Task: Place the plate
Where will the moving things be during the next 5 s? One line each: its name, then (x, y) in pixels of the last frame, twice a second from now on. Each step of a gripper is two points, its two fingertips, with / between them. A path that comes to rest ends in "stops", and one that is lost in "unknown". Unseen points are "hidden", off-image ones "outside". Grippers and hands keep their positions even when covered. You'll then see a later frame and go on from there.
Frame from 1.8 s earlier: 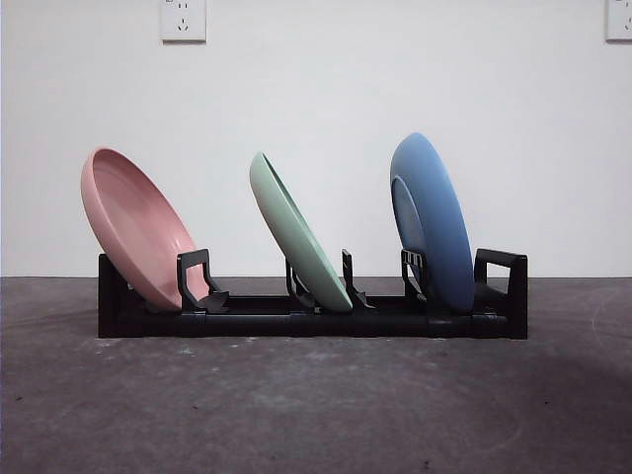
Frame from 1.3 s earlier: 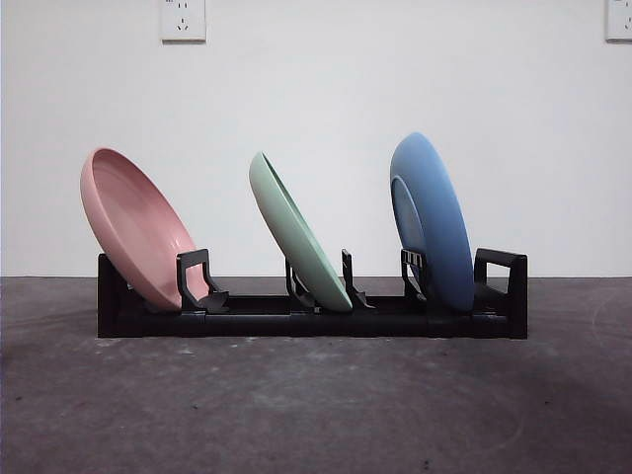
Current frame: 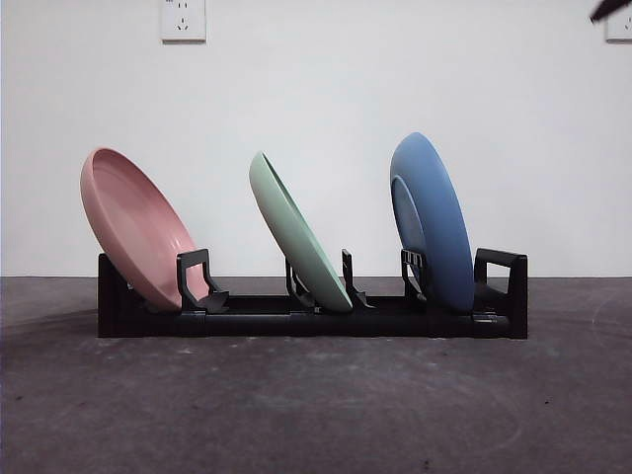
blue plate: (433, 221) (433, 221) (433, 221) (426, 178) (417, 123) (413, 28) (438, 129) (384, 314) (347, 370) (342, 390) (342, 390)
right gripper: (548, 0)/(591, 21) (488, 38)/(542, 84) (401, 110)/(452, 142) (385, 89)/(423, 101) (387, 42)/(411, 35) outside (392, 53)/(413, 41) (327, 314)/(347, 291) (214, 407)/(268, 374) (244, 175)/(305, 176) (372, 0)/(422, 31)

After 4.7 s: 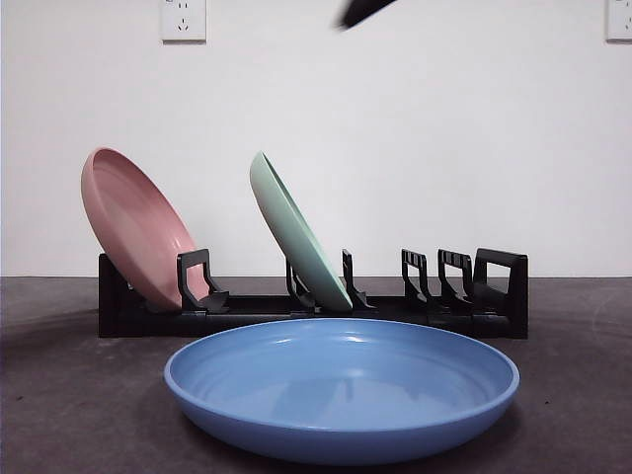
pink plate: (143, 230) (143, 230) (143, 230) (144, 229) (136, 187) (130, 116) (169, 27) (208, 5) (275, 49) (412, 191) (398, 308)
left gripper: outside (56, 83)/(128, 75) (68, 125)/(137, 130) (89, 158)/(129, 169) (83, 119)/(101, 131) (66, 50)/(80, 64) outside outside outside (241, 162)/(267, 161) (232, 270)/(255, 276)
right gripper: (291, 0)/(342, 27) (423, 0)/(473, 34) (475, 0)/(525, 38) (476, 0)/(526, 39) (476, 0)/(526, 39) (477, 0)/(527, 39) (482, 0)/(533, 41) (509, 1)/(567, 34) (529, 1)/(594, 29) outside outside

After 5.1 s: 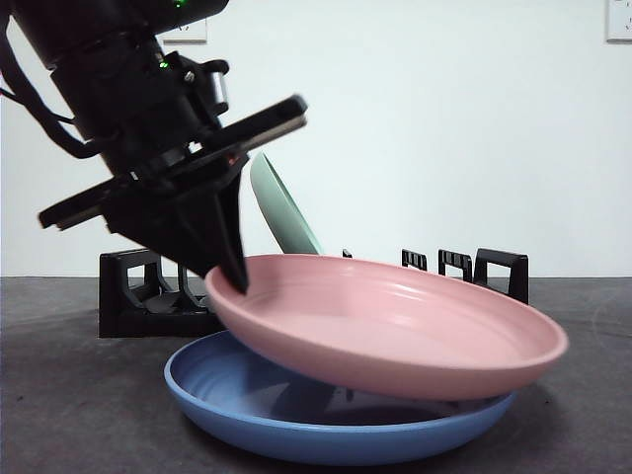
pink plate: (385, 327) (338, 352) (342, 368) stops
green plate: (298, 234) (298, 234) (298, 234) (298, 234) (298, 234) (298, 234) (298, 234) (295, 231) (303, 188) (344, 82) (355, 77)
black dish rack: (313, 301) (313, 301) (313, 301) (313, 301) (313, 301) (313, 301) (313, 301) (310, 301) (302, 301) stops
left gripper: (221, 286)/(244, 293) (182, 310)/(202, 317) (157, 330)/(204, 323) outside outside (46, 27)/(99, 0) (44, 30)/(99, 0) (45, 30)/(99, 0) (47, 28)/(100, 0) (50, 25)/(103, 0) (59, 14)/(110, 0)
right gripper: outside outside outside outside (348, 6)/(396, 69) (278, 60)/(324, 111) (240, 118)/(281, 154) (235, 145)/(268, 165) (238, 152)/(259, 152) outside (267, 1)/(284, 0)

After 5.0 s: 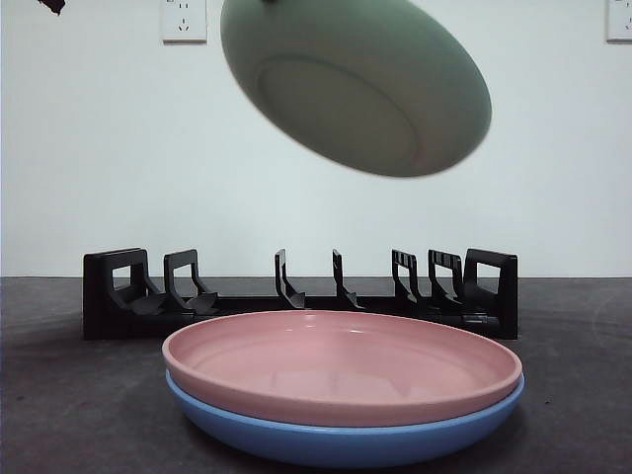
green plate: (355, 77) (347, 235) (356, 328) (326, 344) (341, 349) stops
right gripper: (267, 1)/(284, 0) (258, 192)/(285, 170) (269, 349)/(294, 319) (194, 328)/(256, 305) (208, 161)/(309, 182) (477, 47)/(523, 61) (522, 57)/(528, 56) (522, 57)/(528, 56) (521, 57)/(527, 56) (520, 53)/(526, 52) (534, 9)/(539, 8)

